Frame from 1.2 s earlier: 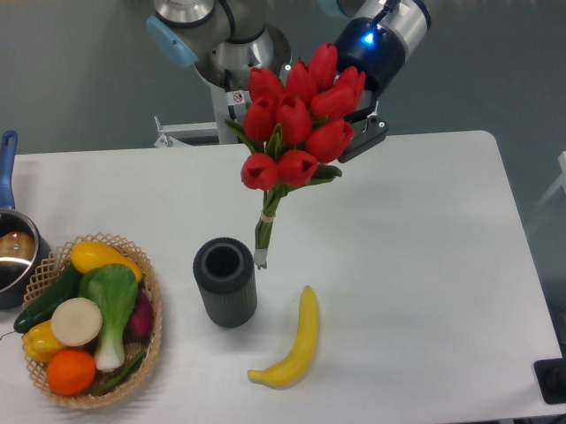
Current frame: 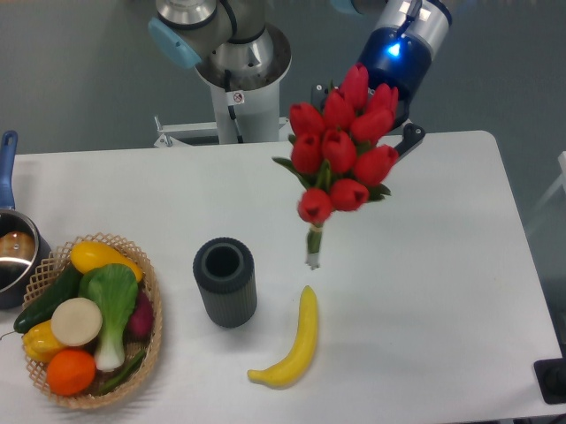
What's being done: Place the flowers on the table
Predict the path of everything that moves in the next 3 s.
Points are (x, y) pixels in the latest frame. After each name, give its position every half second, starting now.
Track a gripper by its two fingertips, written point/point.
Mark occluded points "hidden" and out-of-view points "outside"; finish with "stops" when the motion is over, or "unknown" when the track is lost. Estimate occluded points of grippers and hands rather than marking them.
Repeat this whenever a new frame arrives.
red tulip bouquet: (341, 155) (385, 185) (406, 203) (405, 225) (388, 256) (371, 269) (365, 269)
black two-finger gripper: (333, 166)/(351, 173) (382, 181)/(399, 184) (401, 186)/(416, 187) (402, 203)/(416, 204) (387, 233)/(403, 236) (372, 249)/(407, 256) (371, 252)/(422, 260)

